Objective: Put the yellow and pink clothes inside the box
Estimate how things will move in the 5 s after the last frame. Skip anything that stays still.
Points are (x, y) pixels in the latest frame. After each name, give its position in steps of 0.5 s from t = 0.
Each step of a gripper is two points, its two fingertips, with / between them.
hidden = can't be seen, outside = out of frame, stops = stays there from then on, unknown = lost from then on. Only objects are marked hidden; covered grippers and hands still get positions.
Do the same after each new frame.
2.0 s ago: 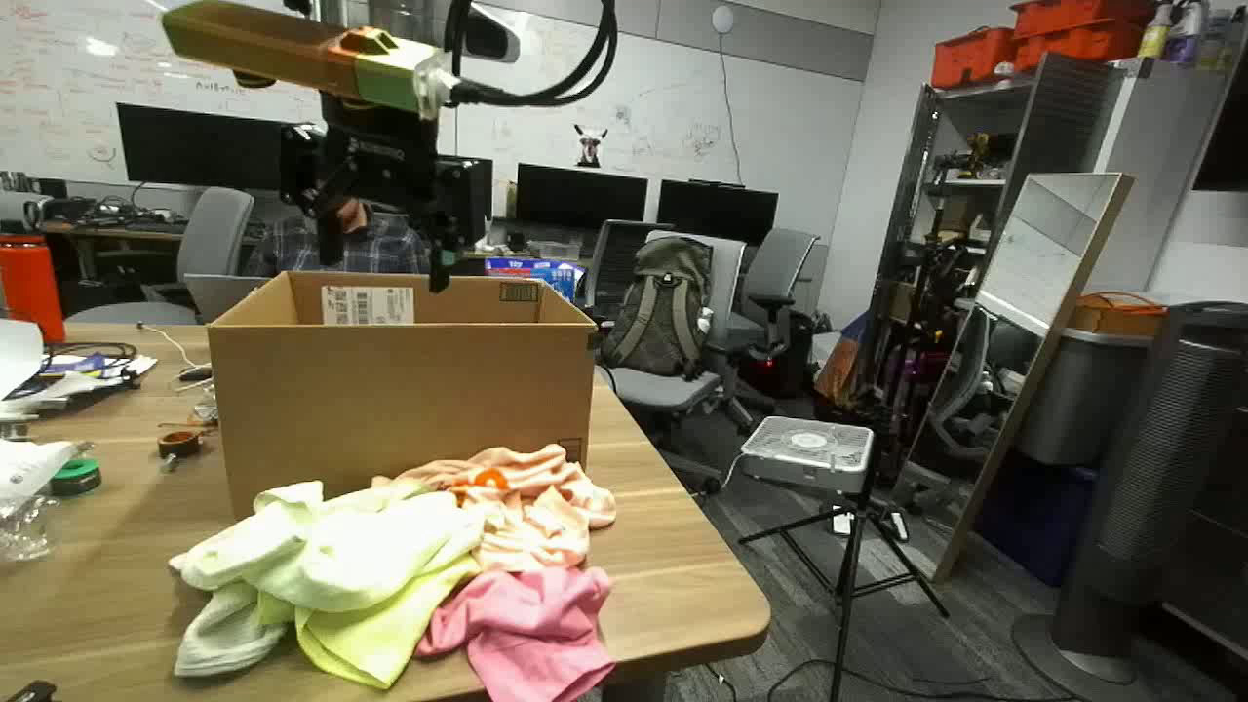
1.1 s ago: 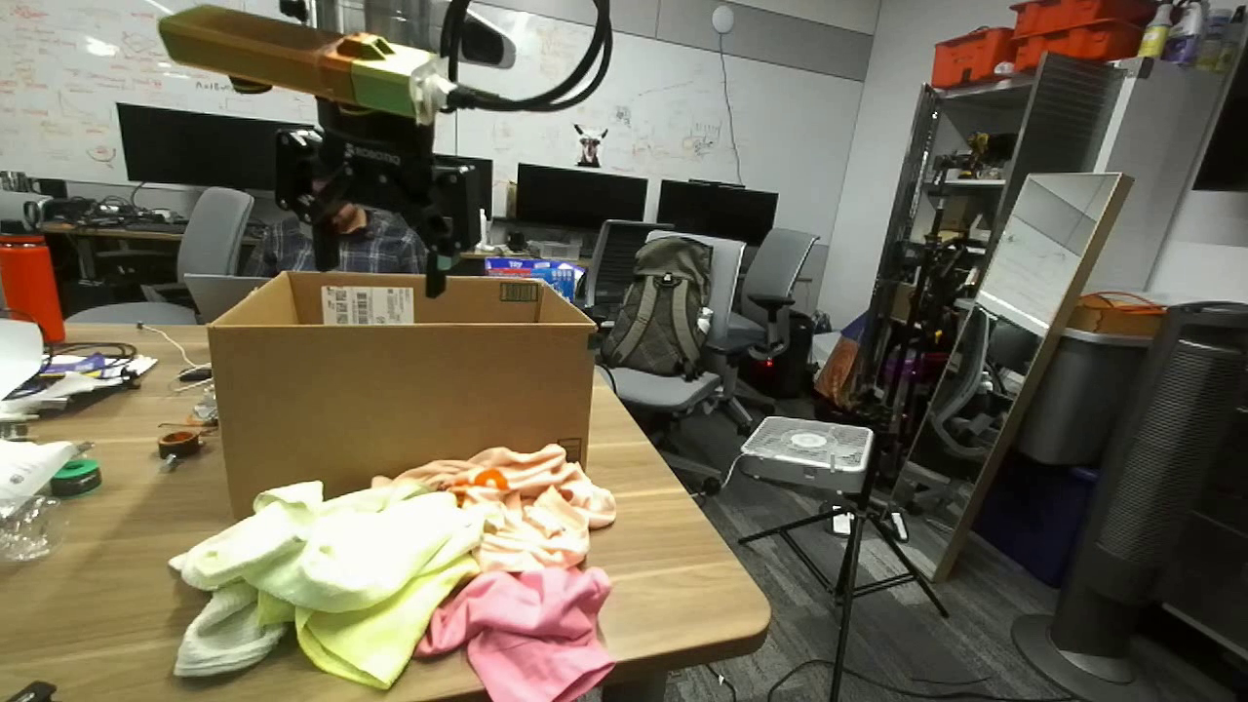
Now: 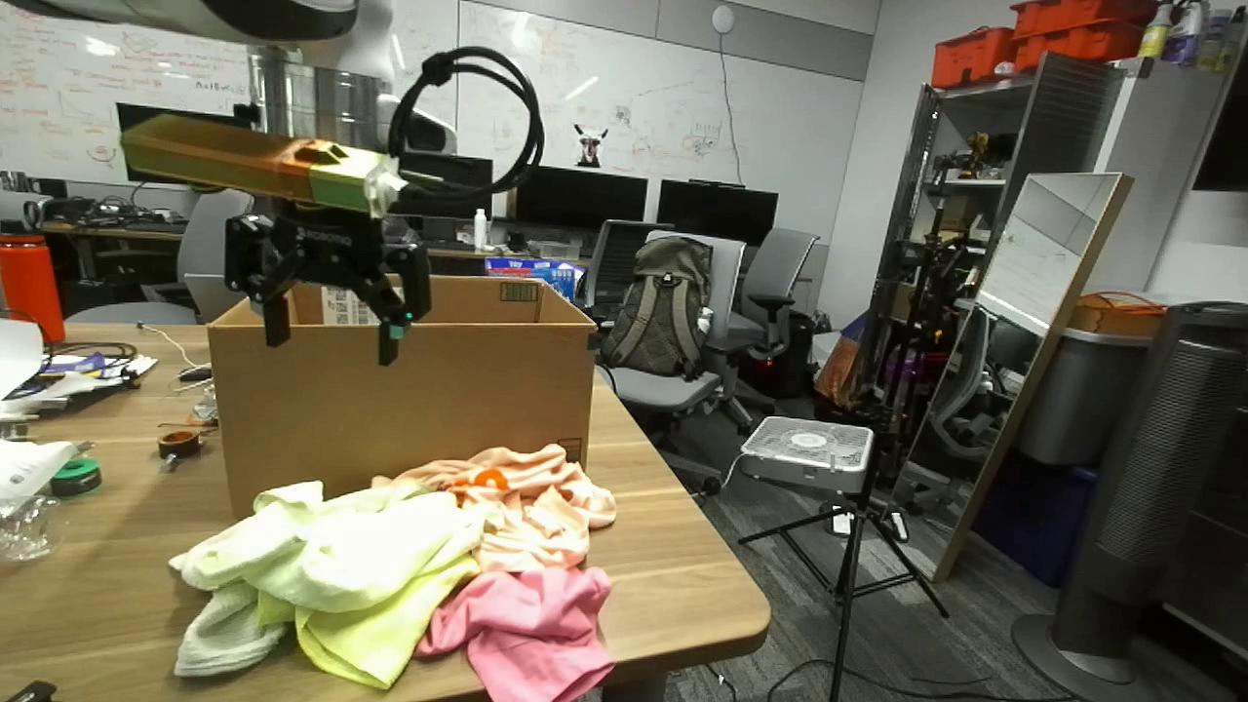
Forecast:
gripper: (388, 359)/(287, 345) (379, 397)/(285, 381) (394, 438)/(305, 425) (395, 476)/(308, 465) (378, 514)/(291, 505) (386, 539)/(299, 533) (395, 572)/(307, 567) (380, 590)/(290, 582) (341, 559)/(256, 543) (385, 531)/(306, 517) (394, 540)/(337, 534)

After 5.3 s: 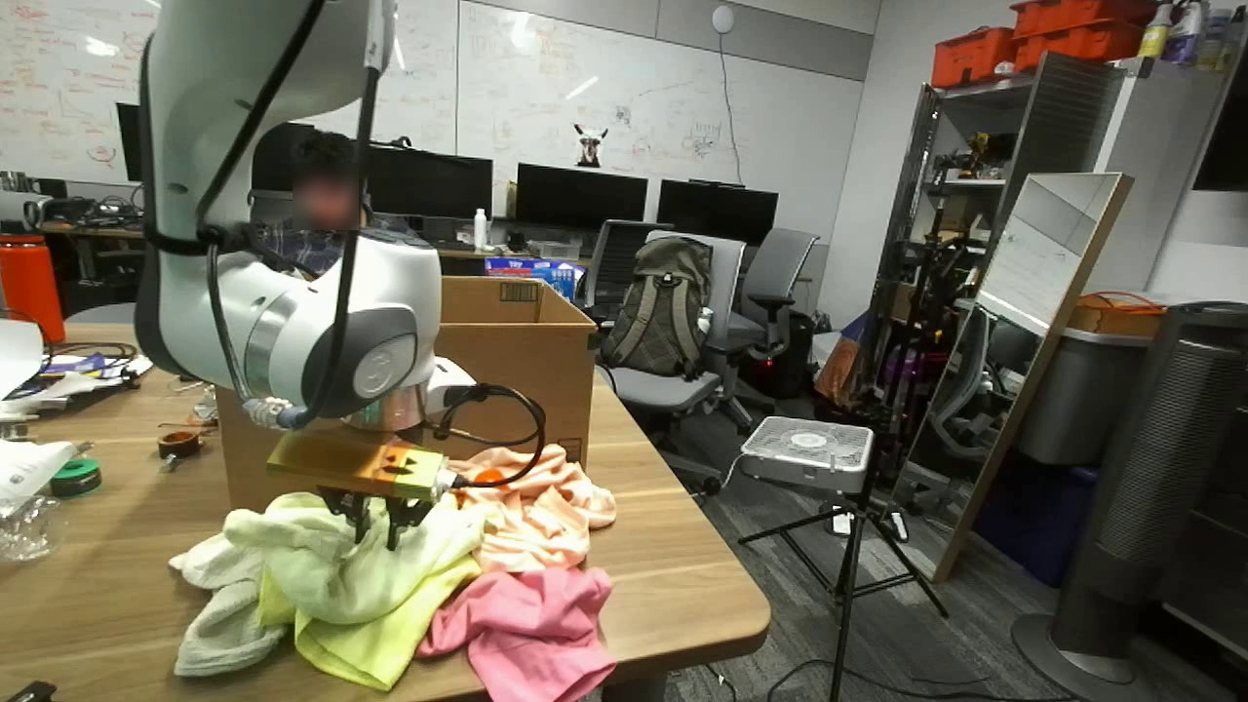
pale yellow-green cloth: (353, 550) (349, 540) (332, 501) (317, 446) (313, 399) (274, 324) (242, 260) (192, 197) (190, 162) (271, 186) (327, 235)
gripper: (393, 544)/(362, 540) (374, 518)/(372, 518) (331, 431)/(329, 431) (305, 354)/(303, 353) (305, 299)/(304, 298) (274, 215)/(272, 214) (236, 128)/(234, 127) (188, 53)/(186, 51) outside (272, 63)/(270, 62) (330, 131)/(328, 130)

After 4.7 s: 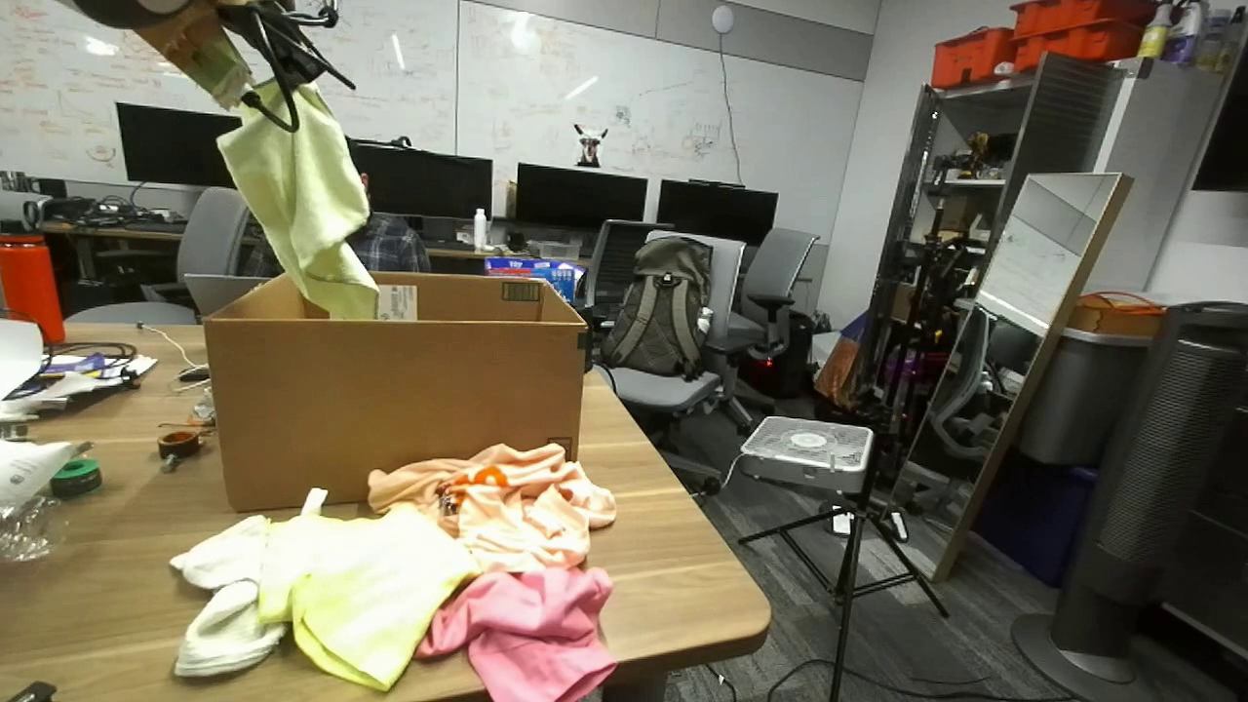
pale yellow-green cloth: (304, 199) (338, 253) hidden hidden hidden hidden hidden hidden hidden hidden hidden
gripper: (293, 80)/(291, 79) (344, 157)/(343, 156) (364, 206)/(345, 197) (388, 243)/(335, 223) (396, 263)/(336, 247) (383, 229)/(322, 222) (419, 174)/(359, 179) (439, 180)/(380, 188) (455, 202)/(394, 213) (465, 244)/(401, 255) (452, 311)/(377, 320)

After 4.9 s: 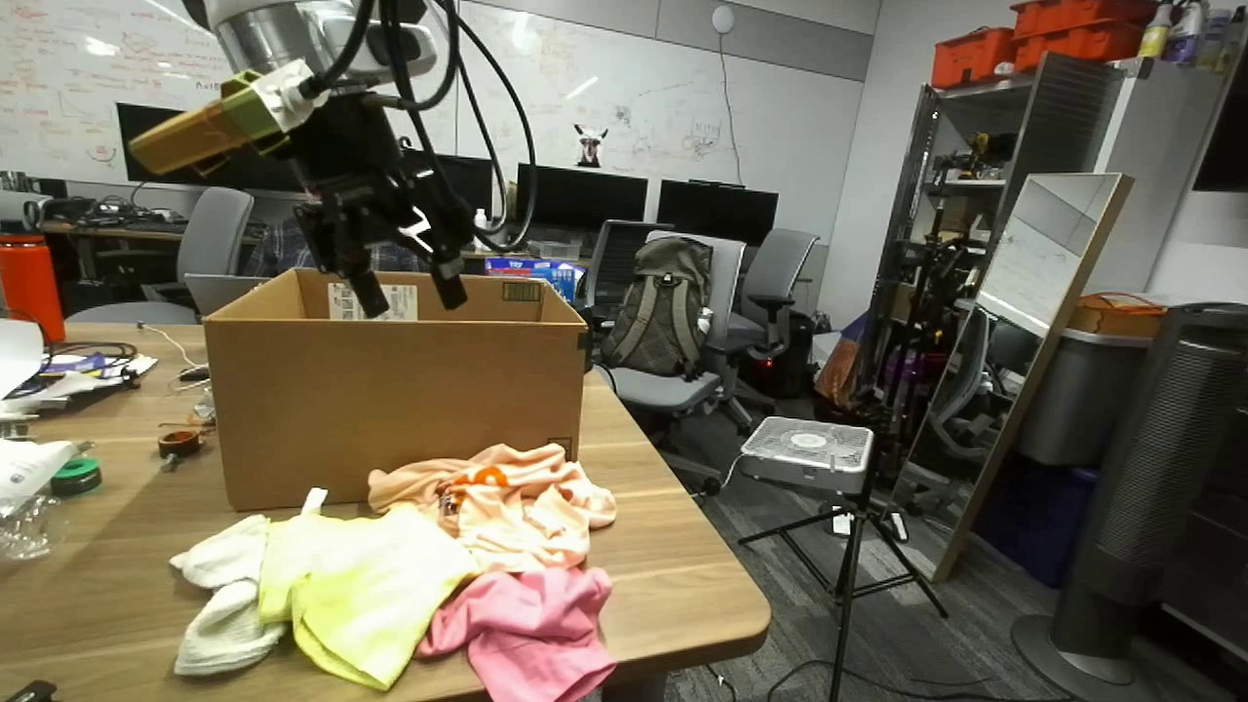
gripper: (458, 303)/(384, 312) (423, 360)/(341, 364) (442, 415)/(363, 421) (452, 447)/(380, 450) (452, 462)/(383, 457) (460, 483)/(391, 474) (459, 513)/(385, 503) (446, 540)/(369, 528) (444, 563)/(365, 552) (448, 580)/(367, 571) (453, 589)/(370, 583)

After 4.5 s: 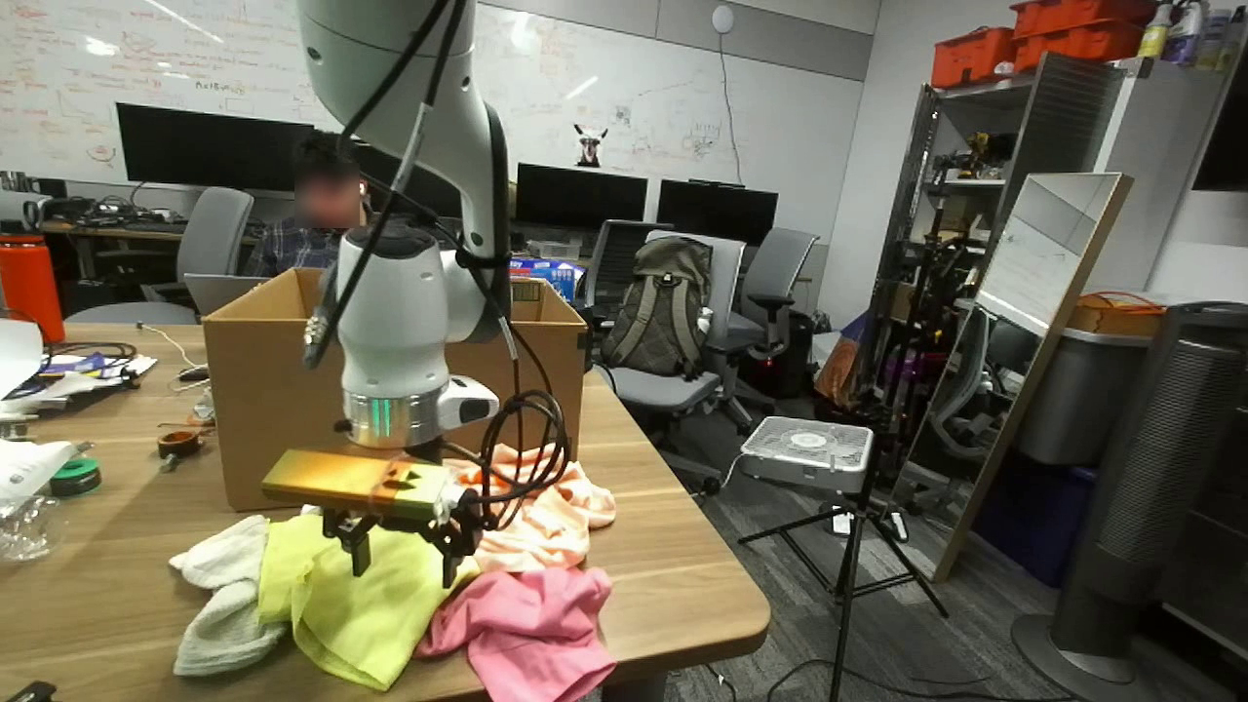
bright yellow cloth: (365, 589) (364, 591) (363, 593) (362, 594) (360, 590) (356, 581) (331, 539) (315, 472) (308, 408) (296, 332) (265, 254)
pink cloth: (527, 628) (527, 629) (527, 629) (526, 630) (521, 630) (513, 624) (453, 565) (409, 489) (385, 408) (373, 323) (349, 247)
light grey cloth: (263, 587) (263, 587) (263, 587) (263, 587) (263, 587) (263, 586) (258, 572) (257, 561) (264, 559) stops
gripper: (448, 581)/(367, 572) (453, 589)/(371, 584) (462, 598)/(380, 591) (475, 600)/(394, 595) (469, 606)/(424, 603) (452, 591)/(445, 590) (413, 514)/(407, 512) (379, 423)/(373, 421) (358, 350)/(353, 347) (342, 257)/(337, 253) (318, 170)/(312, 166)

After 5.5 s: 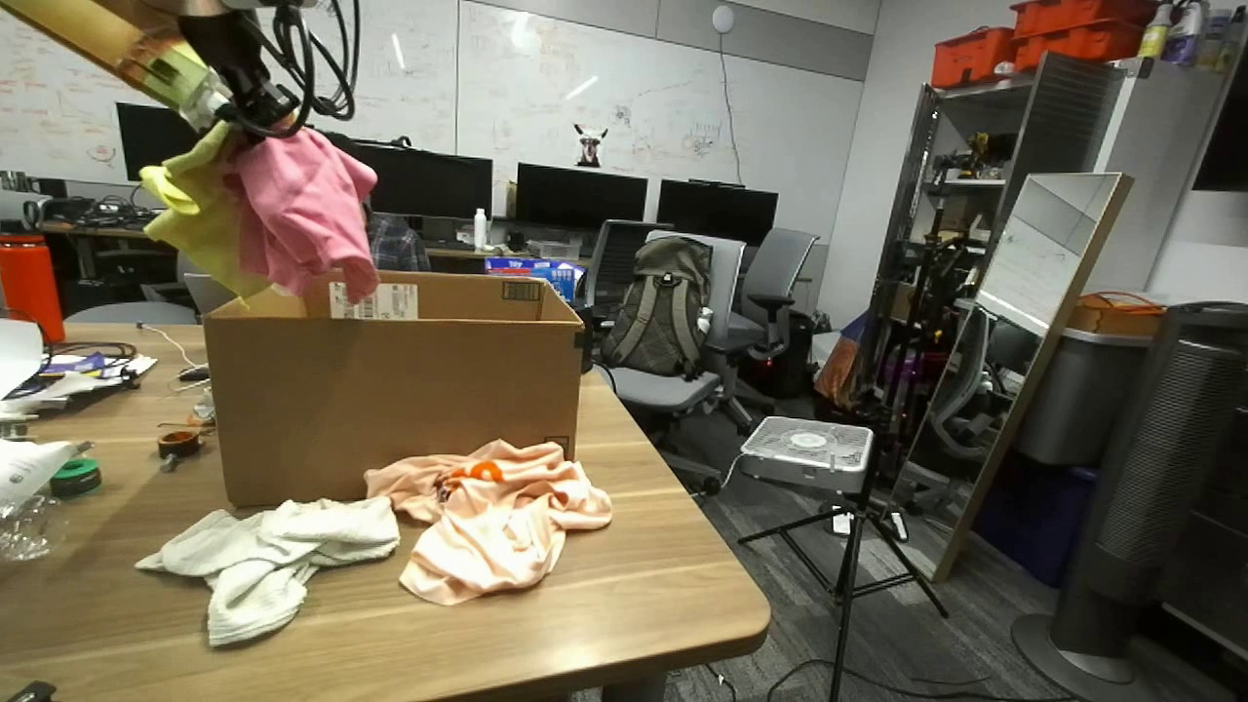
bright yellow cloth: (218, 213) (211, 223) (211, 236) (155, 213) (114, 192) (90, 157) (207, 173) (250, 191) (191, 199) (178, 190) (240, 181)
pink cloth: (302, 209) (294, 220) (291, 242) (237, 226) (201, 192) (178, 161) (278, 183) (314, 204) (258, 210) (236, 198) (293, 193)
gripper: (259, 137)/(252, 133) (243, 154)/(235, 152) (243, 178)/(237, 177) (196, 155)/(189, 153) (152, 112)/(144, 110) (127, 75)/(119, 74) (253, 104)/(249, 103) (302, 136)/(298, 135) (210, 144)/(205, 142) (209, 131)/(205, 128) (271, 130)/(268, 128)

